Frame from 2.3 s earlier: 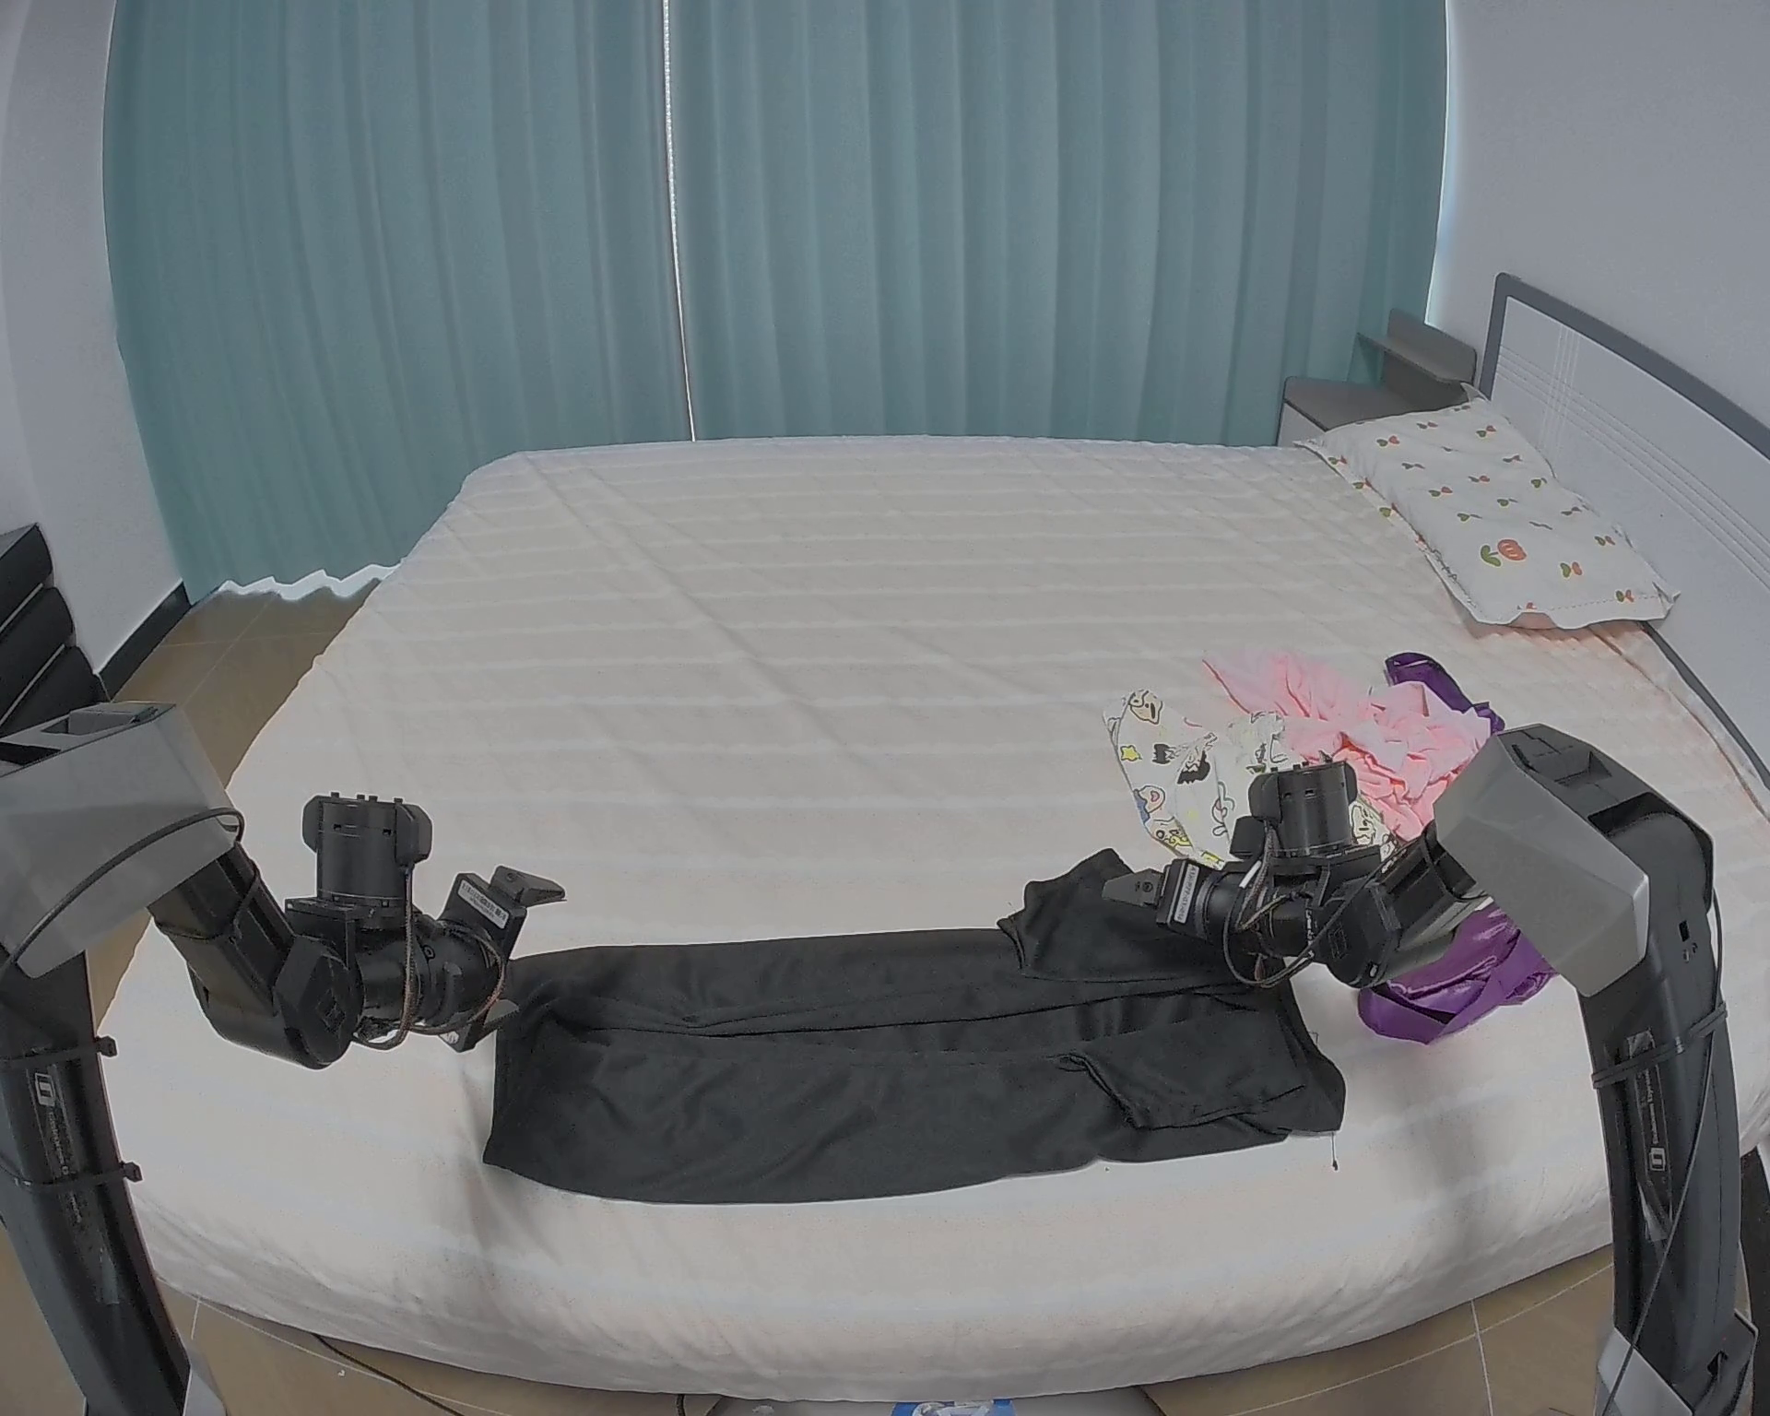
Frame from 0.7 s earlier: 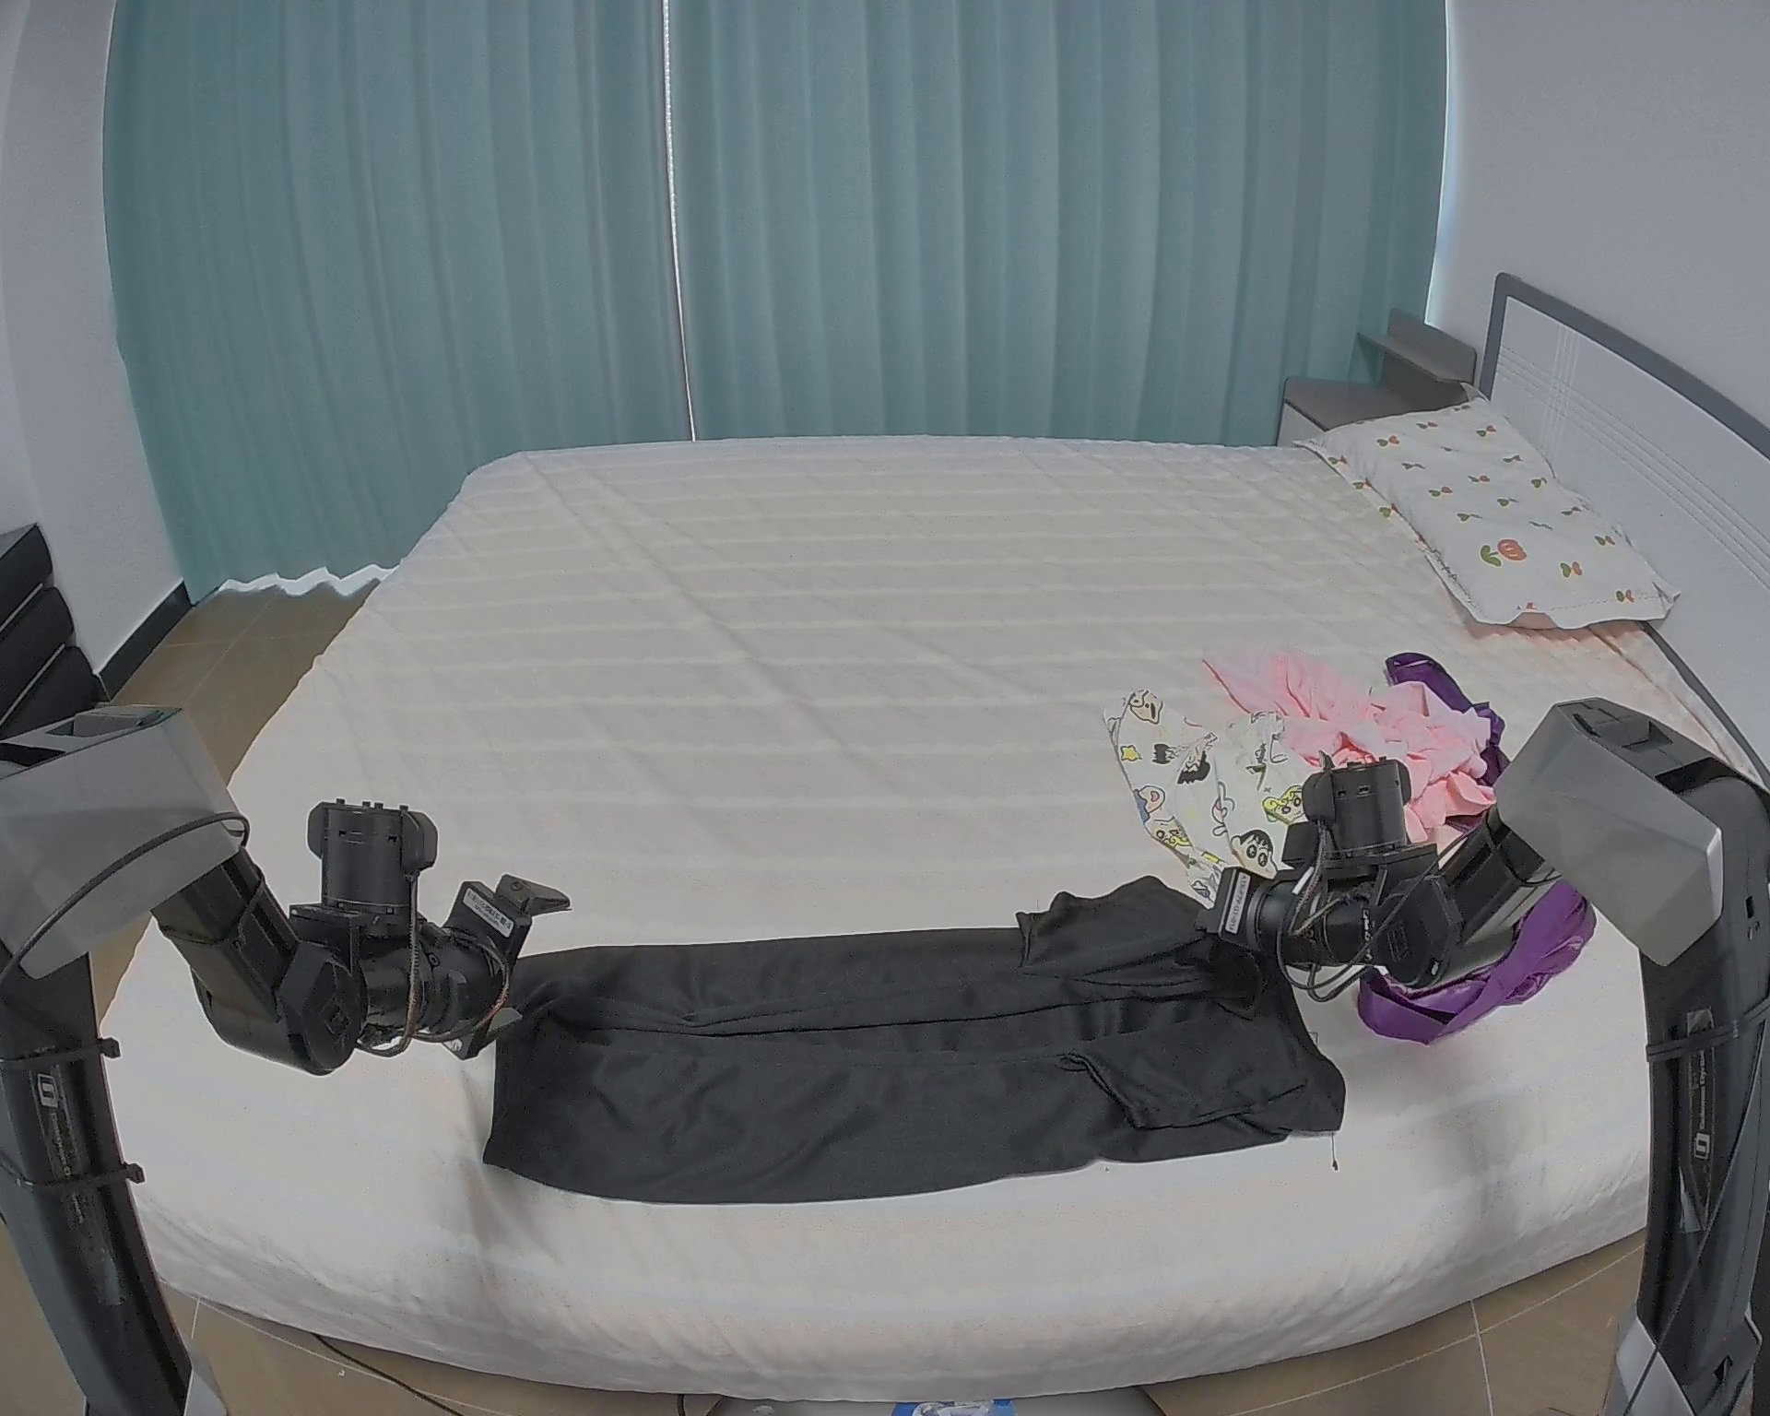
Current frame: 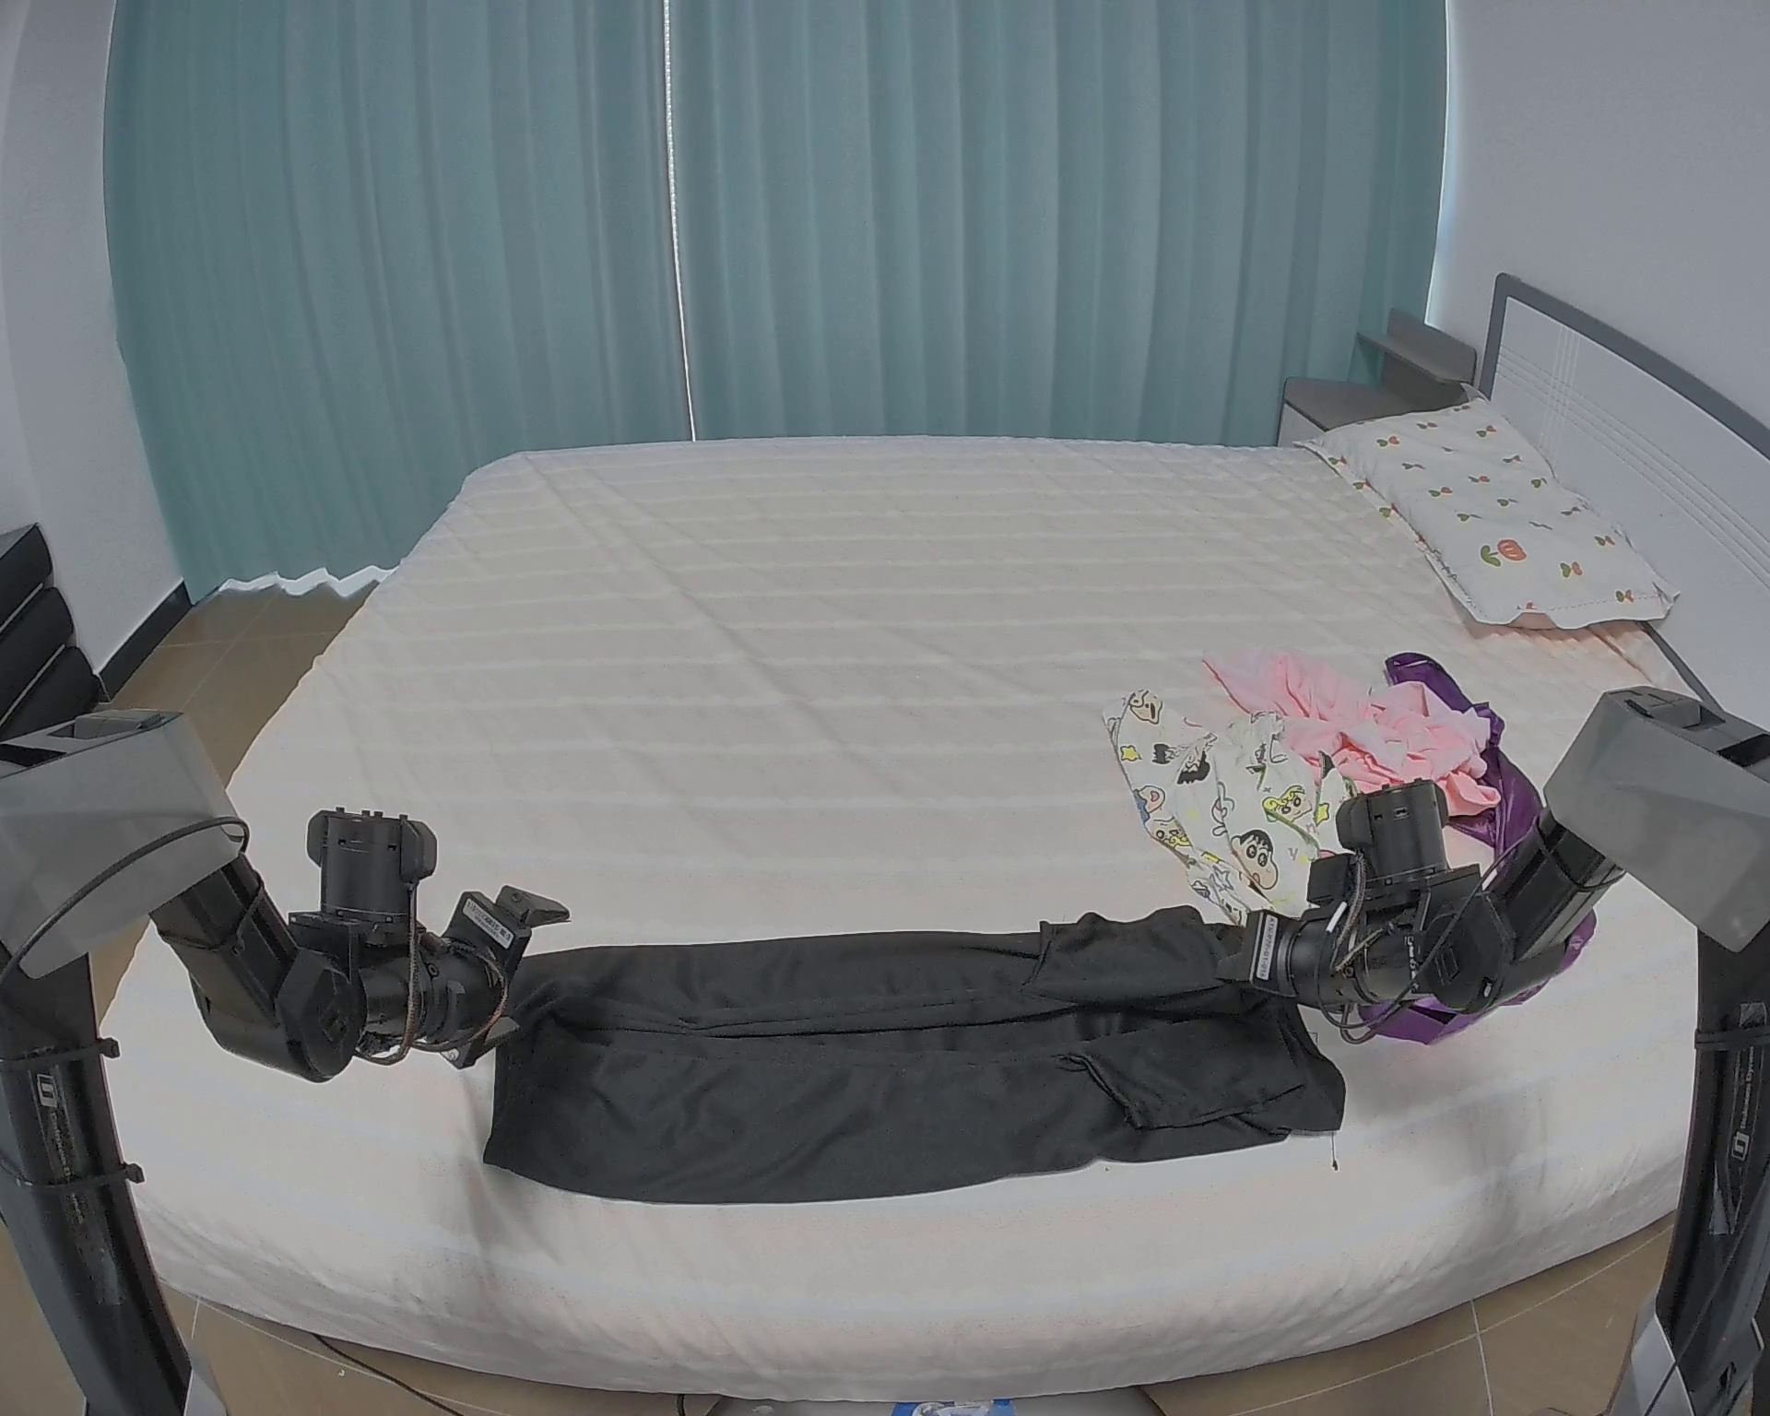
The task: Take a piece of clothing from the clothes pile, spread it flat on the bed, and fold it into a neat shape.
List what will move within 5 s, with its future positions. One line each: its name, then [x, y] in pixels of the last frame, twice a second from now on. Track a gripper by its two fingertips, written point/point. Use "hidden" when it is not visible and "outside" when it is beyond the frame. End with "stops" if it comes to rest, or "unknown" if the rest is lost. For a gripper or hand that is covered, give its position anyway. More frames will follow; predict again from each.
black shirt: [918, 1056] [918, 1059] [918, 1059] [918, 1059] [918, 1059] [918, 1059] [918, 1058] [917, 1050] [913, 1036] [910, 1021] [903, 1000]
robot's left gripper: [516, 1021]/[566, 915] [511, 1039]/[564, 934] [501, 1057]/[563, 956] [509, 1030]/[551, 974] [517, 1001]/[520, 996] [515, 983]/[519, 977] [511, 968]/[514, 963] [499, 950]/[502, 944] [493, 897]/[496, 891] [475, 897]/[477, 891] [467, 840]/[468, 834]
robot's right gripper: [1224, 966]/[1228, 967] [1191, 944]/[1274, 977] [1173, 932]/[1253, 1014] [1174, 944]/[1253, 1026] [1171, 946]/[1245, 1031] [1168, 949]/[1228, 1015] [1207, 970]/[1211, 975] [1225, 903]/[1228, 908] [1236, 833]/[1239, 837] [1244, 811]/[1247, 815] [1257, 782]/[1259, 786]

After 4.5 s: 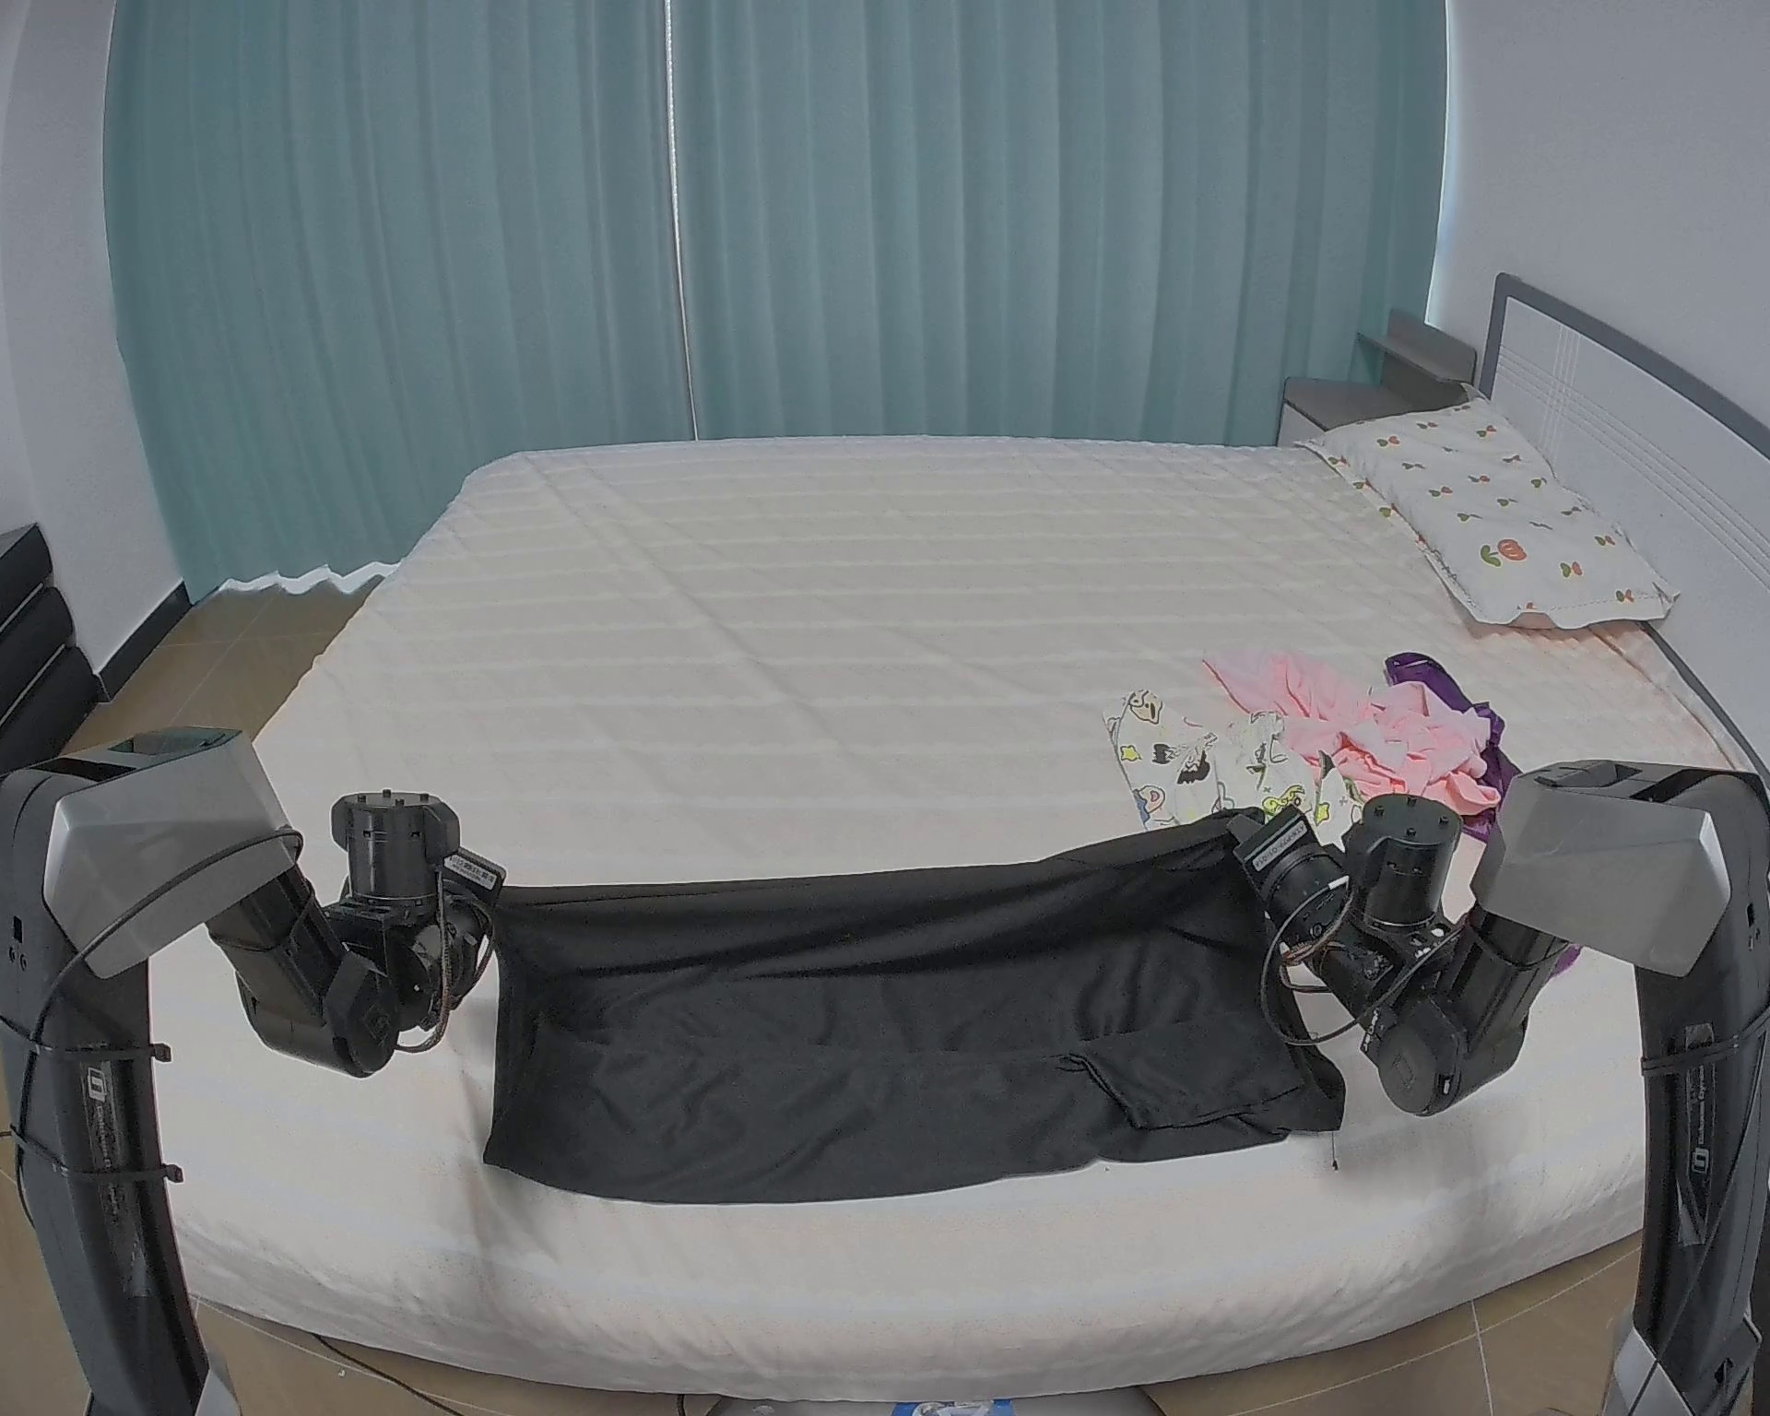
black shirt: [910, 1021] [903, 1000] [902, 1005] [906, 1048] [914, 1066] [915, 1068] [915, 1068] [915, 1068] [915, 1049] [915, 1016] [915, 1008]
robot's left gripper: [475, 897]/[477, 891] [467, 840]/[468, 834] [462, 838]/[464, 832] [478, 940]/[481, 935] [480, 1012]/[484, 1008] [476, 1058]/[508, 1031] [457, 1067]/[534, 996] [474, 1108]/[553, 1039] [499, 1119]/[570, 1030] [496, 1116]/[575, 1031] [531, 1102]/[584, 1053]
robot's right gripper: [1244, 811]/[1247, 815] [1257, 782]/[1259, 786] [1256, 809]/[1259, 813] [1259, 932]/[1264, 934] [1252, 997]/[1256, 998] [1246, 1032]/[1265, 1038] [1240, 984]/[1323, 1018] [1252, 965]/[1336, 1001] [1276, 942]/[1347, 1010] [1266, 975]/[1328, 1053] [1258, 984]/[1321, 1061]

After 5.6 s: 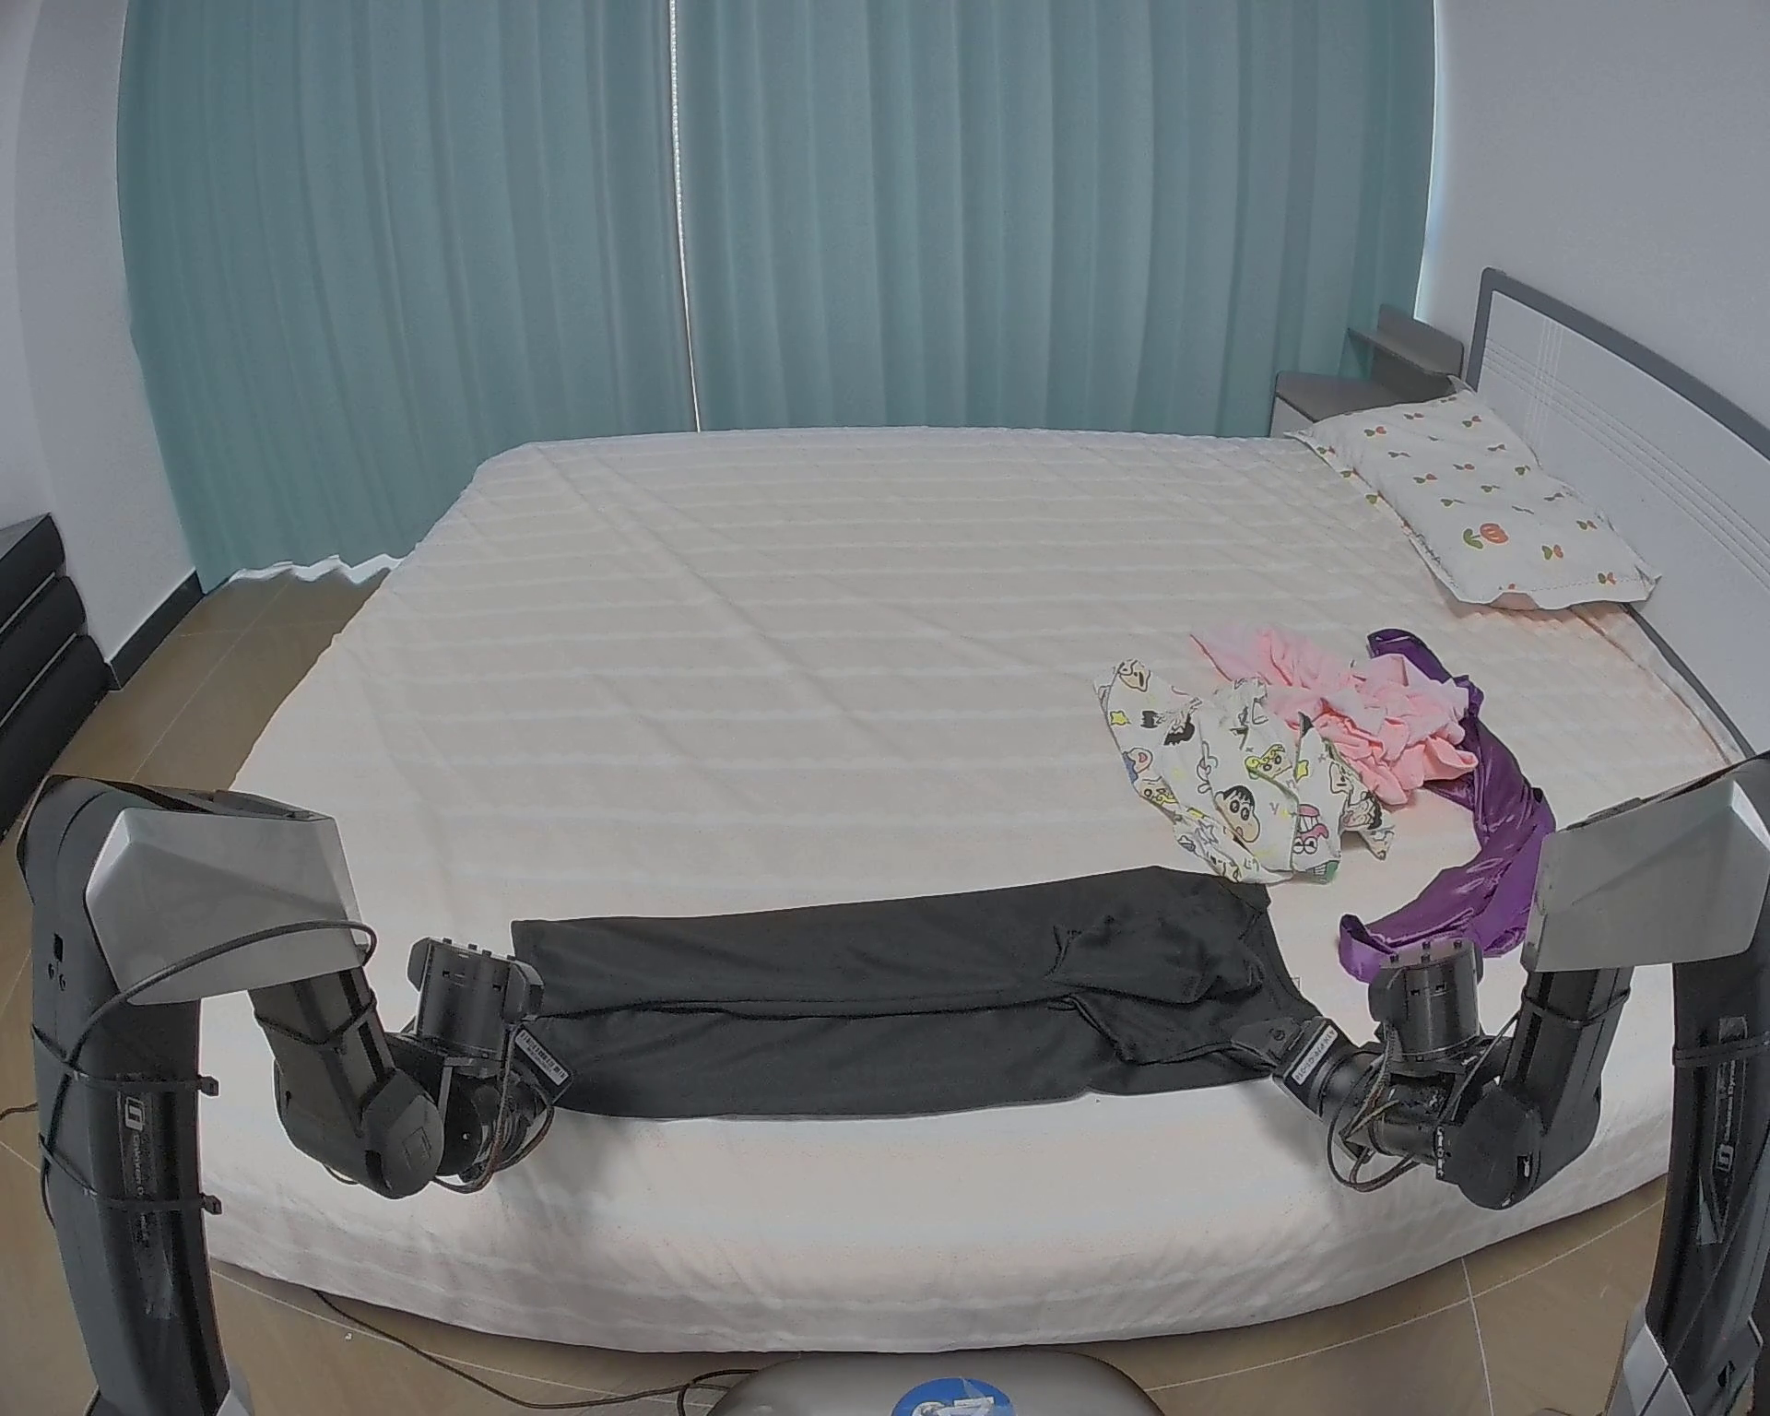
black shirt: [915, 1004] [915, 1004] [915, 1002] [915, 1001] [910, 1012] [904, 1034] [900, 1048] stops
robot's left gripper: [530, 1088]/[534, 1084] [528, 1084]/[532, 1080] [524, 1075]/[528, 1070] [521, 1076]/[525, 1071] [496, 1077]/[501, 1073] [484, 1117]/[489, 1113] [458, 1148]/[530, 1095] [441, 1062]/[529, 990] [475, 1007]/[574, 978] [489, 1018]/[587, 999] [498, 1037]/[589, 1022]
robot's right gripper: [1241, 1028]/[1311, 1101] [1219, 1009]/[1290, 1081] [1216, 999]/[1287, 1069] [1255, 1038]/[1259, 1042] [1277, 1057]/[1282, 1062] [1288, 1089]/[1293, 1093] [1247, 1070]/[1323, 1128] [1266, 1039]/[1347, 1106] [1260, 1049]/[1341, 1113] stops

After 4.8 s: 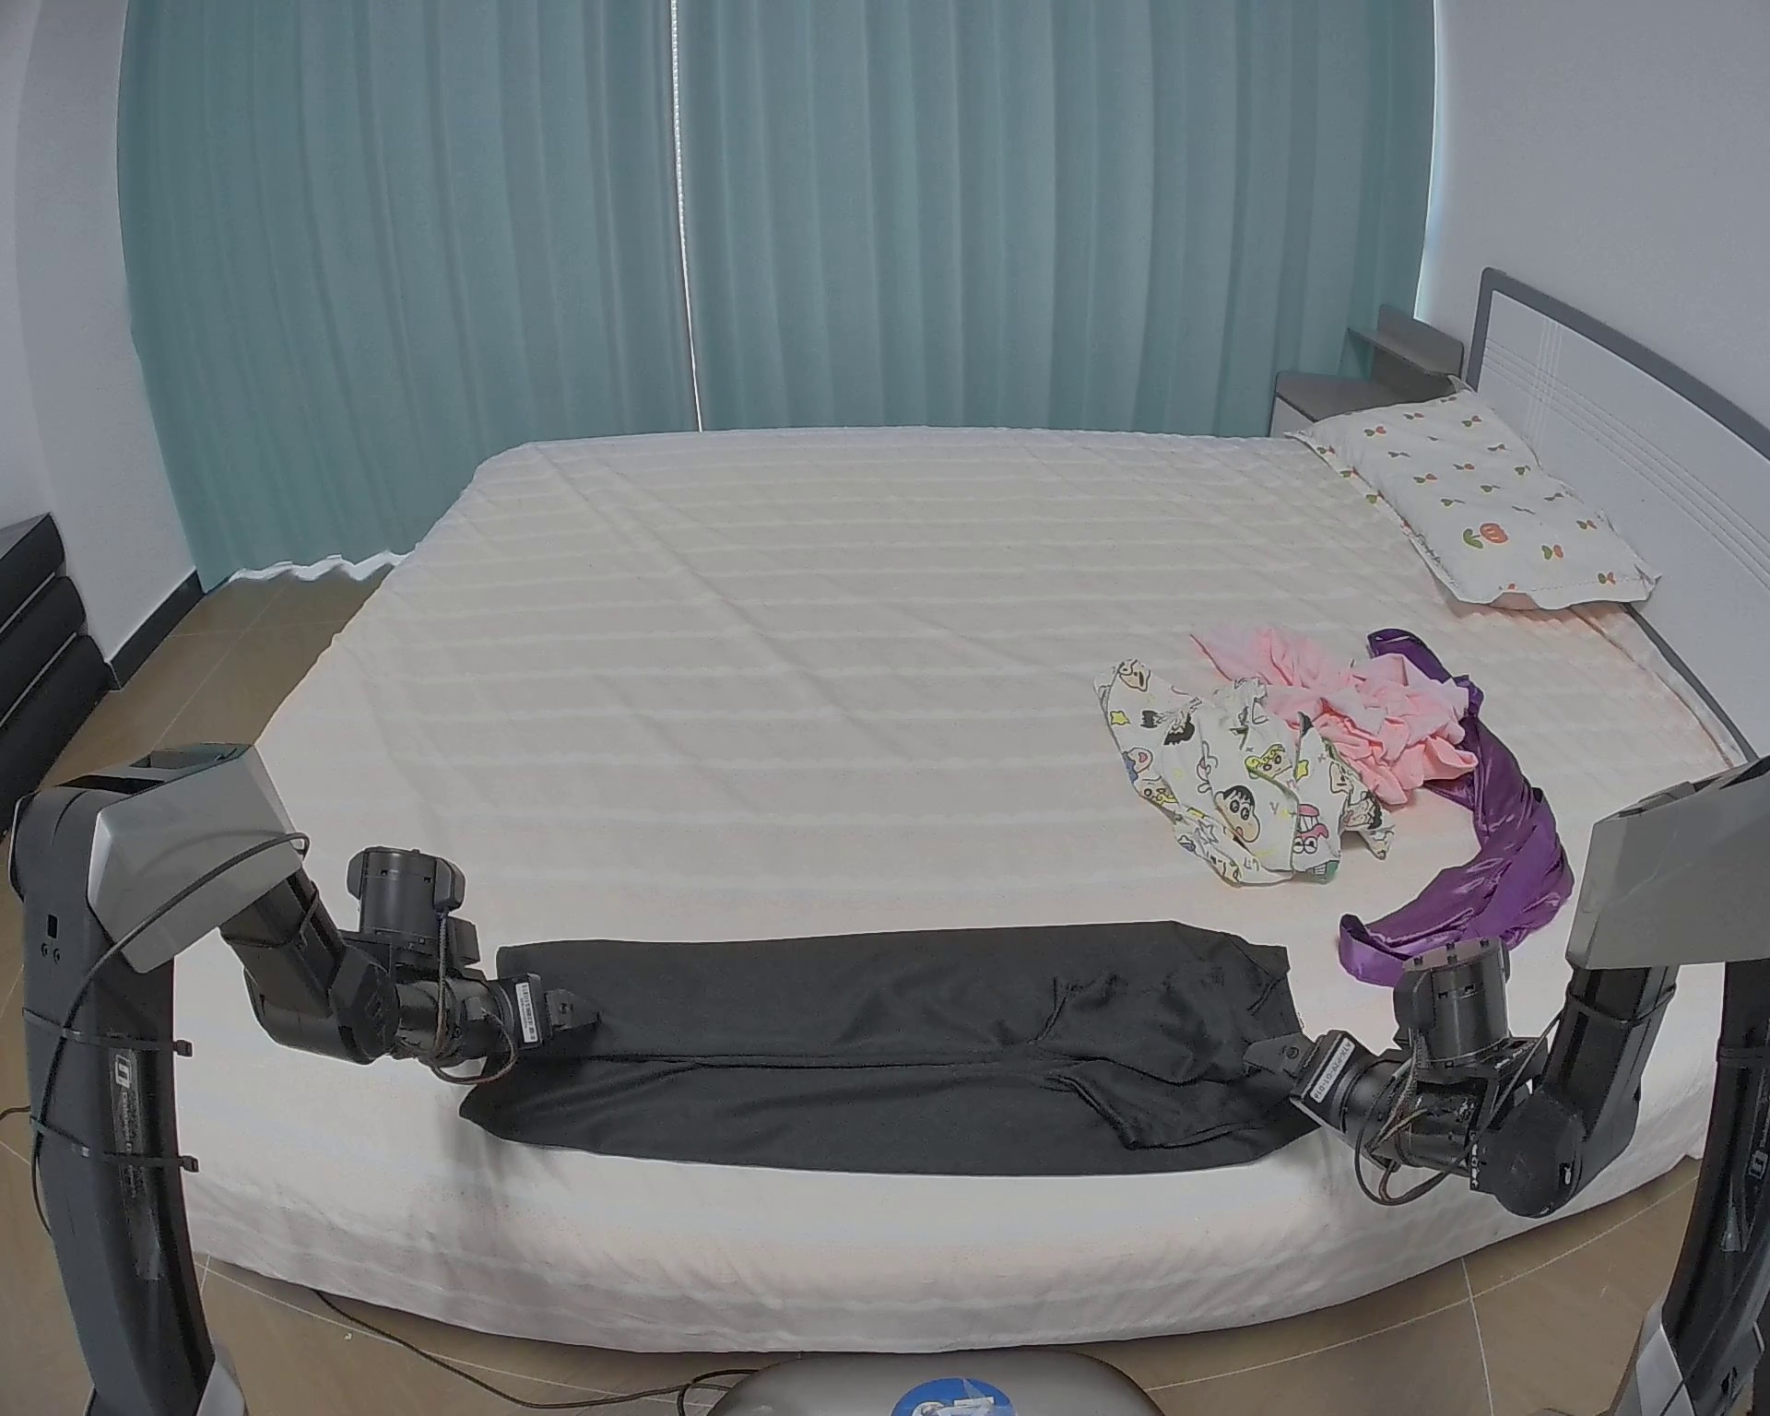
black shirt: [899, 1051] [899, 1054] [888, 1054] [882, 1056] [879, 1047] [878, 1031] [877, 1015] [858, 1010] [803, 1007] [742, 1007] [704, 1013]
robot's left gripper: [493, 1032]/[591, 1015] [535, 1041]/[543, 1039] [494, 998]/[503, 996] [478, 990]/[487, 988] [472, 992]/[481, 990] [469, 980]/[478, 977] [477, 961]/[486, 958] [517, 950]/[527, 947] [578, 920]/[588, 917] [671, 905]/[682, 902] [744, 917]/[755, 914]

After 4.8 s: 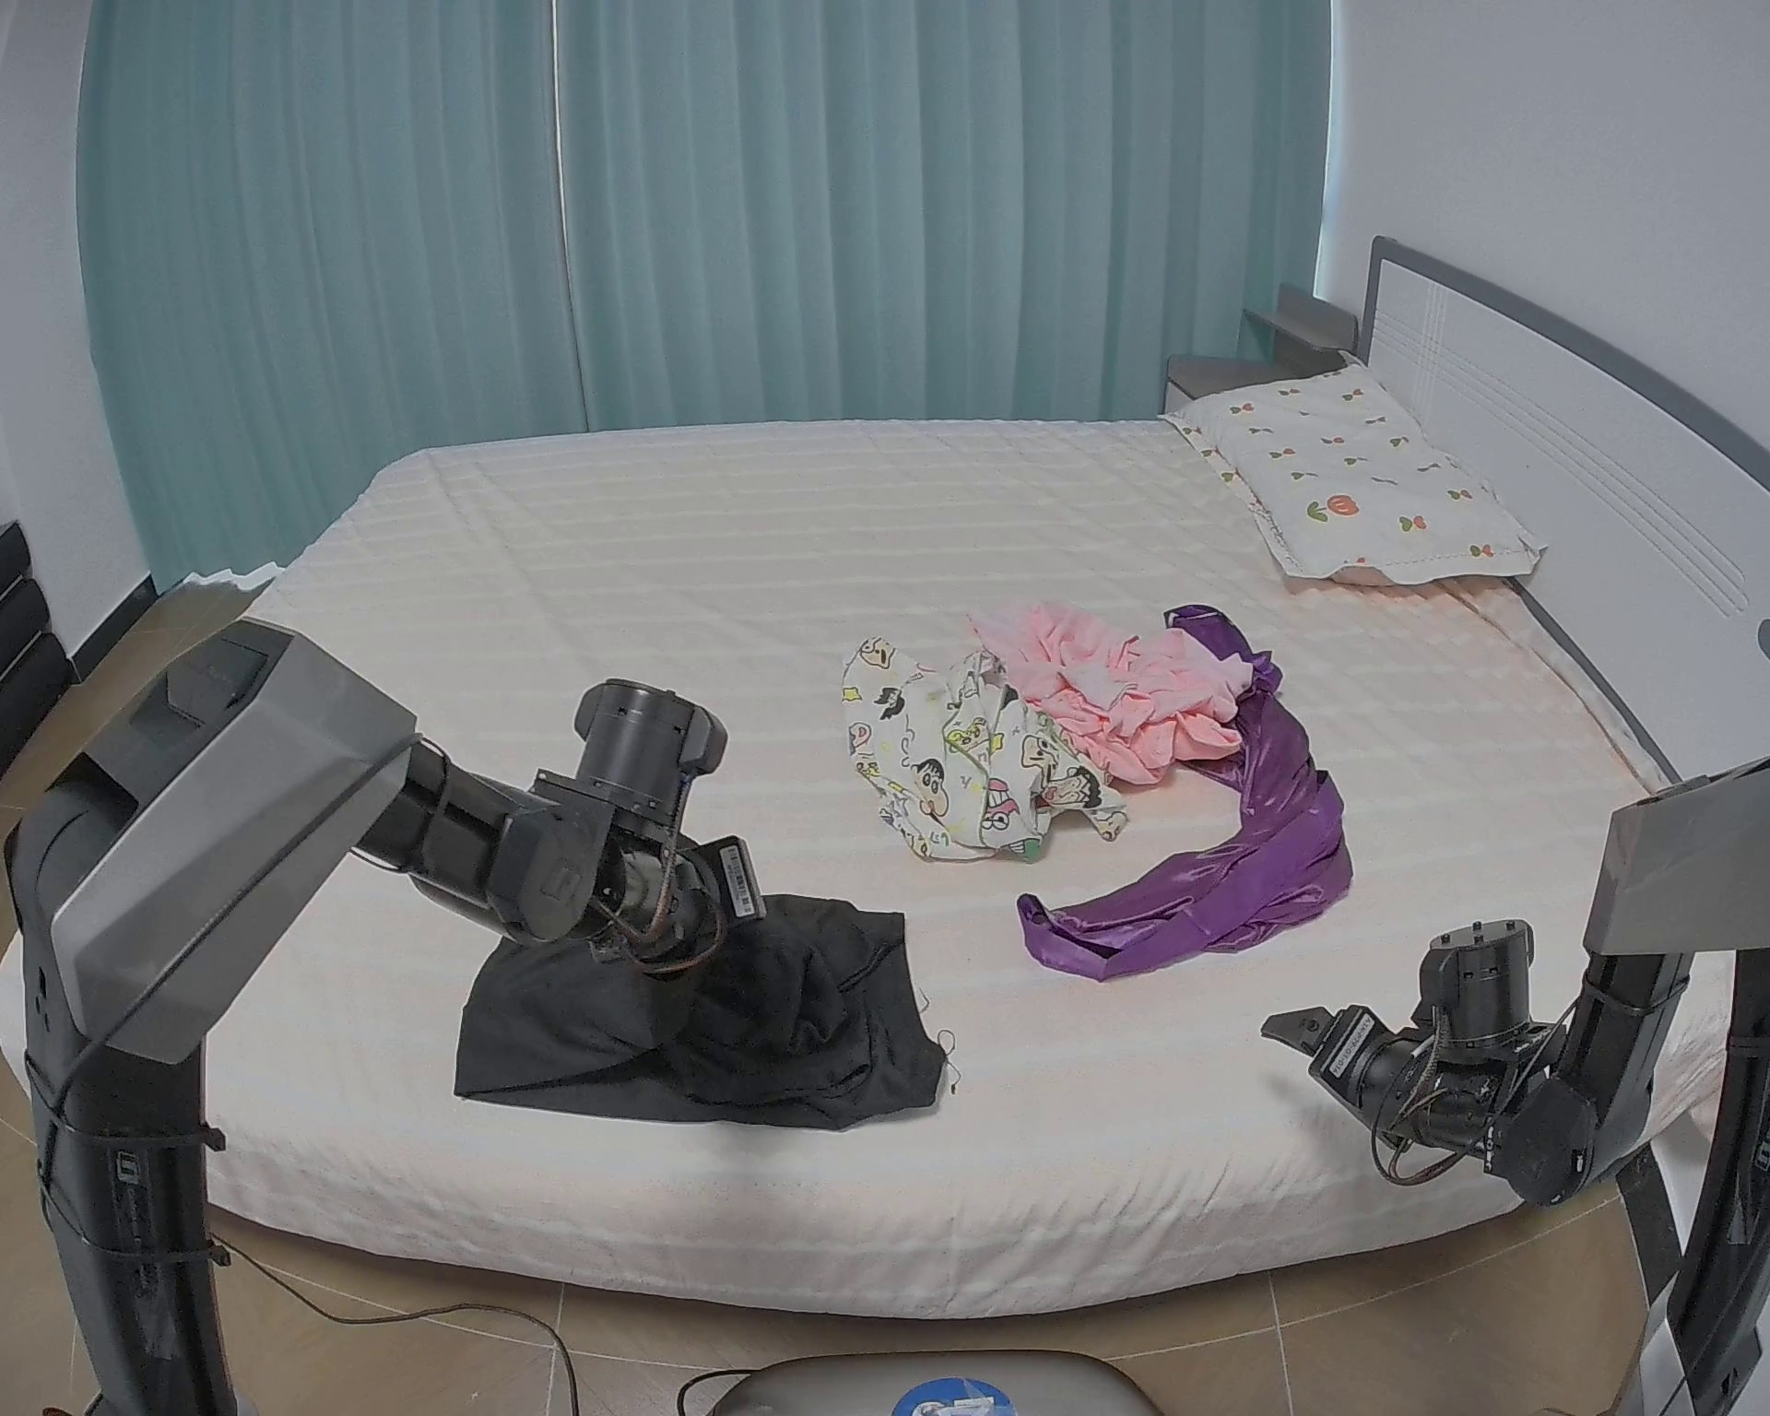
black shirt: [705, 1007] [703, 1023] [705, 1029] [705, 1032] [760, 1033] [816, 1034] [886, 1034] [948, 1040] [991, 1047] [1018, 1051] [1021, 1051]
robot's left gripper: [716, 913]/[727, 910] [779, 921]/[790, 917] [751, 971]/[878, 928] [683, 989]/[802, 923] [626, 1006]/[734, 926] [555, 1030]/[639, 931] [495, 1049]/[556, 939] [500, 1065]/[555, 953] stops
robot's right gripper: [1272, 1020]/[1346, 1090] [1272, 1022]/[1346, 1091] [1271, 1023]/[1346, 1093] [1271, 1025]/[1345, 1094] [1269, 1025]/[1343, 1094] [1259, 1026]/[1333, 1095] [1186, 1023]/[1268, 1085] [1107, 1021]/[1201, 1067] [1150, 1047]/[1245, 1085] [1177, 1073]/[1194, 1078] [1227, 1080]/[1232, 1081]

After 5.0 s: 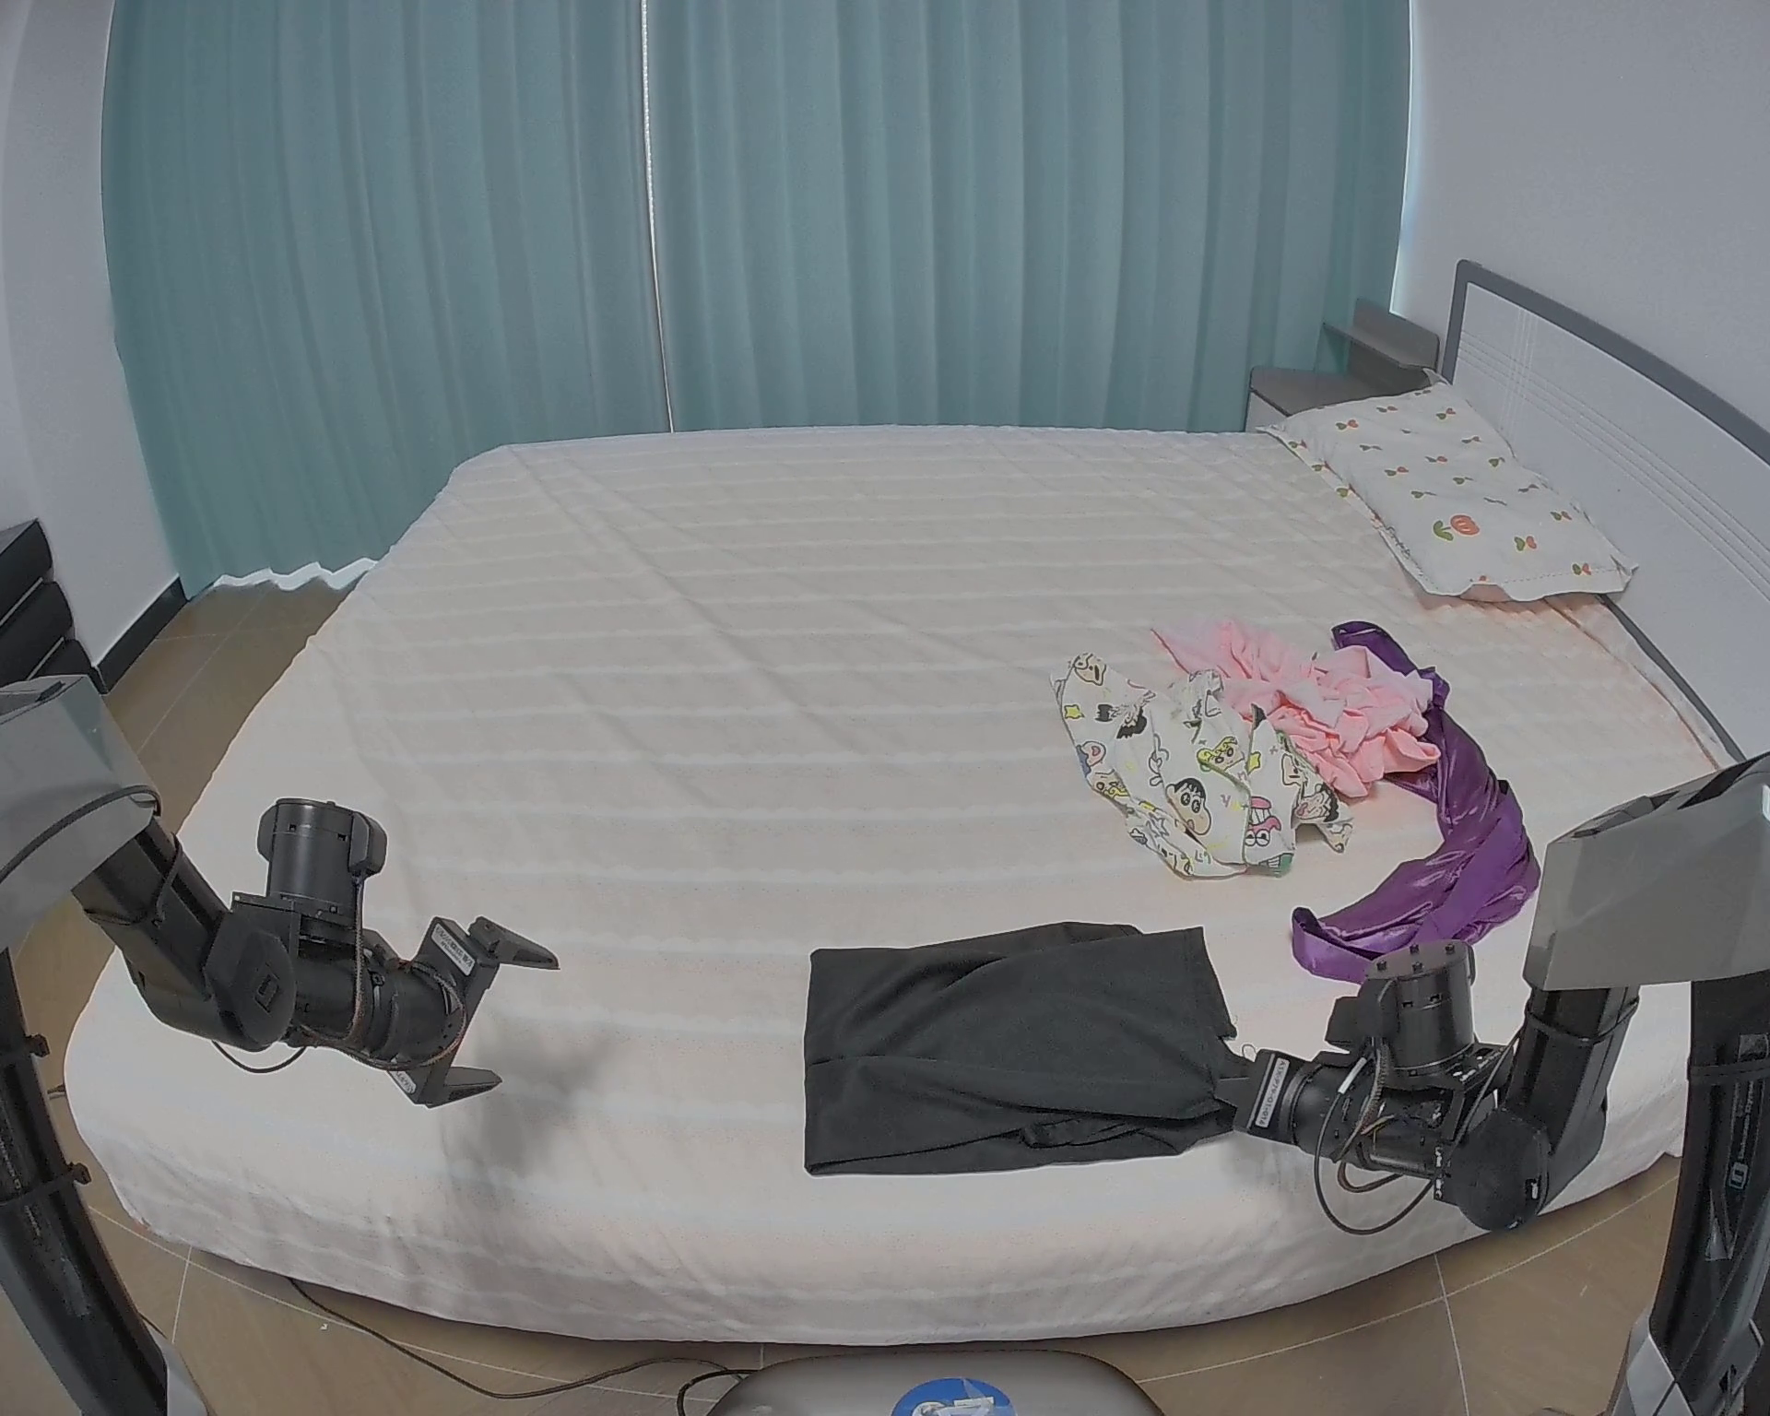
black shirt: [1021, 1051] [1029, 1051] [1029, 1051] [1029, 1051] [1033, 1080] stops
robot's right gripper: [1227, 1080]/[1232, 1081] [1260, 1077]/[1265, 1079] [1223, 1047]/[1314, 1072] [1173, 911]/[1252, 964] [1156, 913]/[1233, 967] [1187, 941]/[1202, 952] [1230, 935]/[1234, 938] [1240, 935]/[1244, 938] [1230, 928]/[1263, 953] [1211, 950]/[1287, 1005] [1186, 1008]/[1270, 1043]

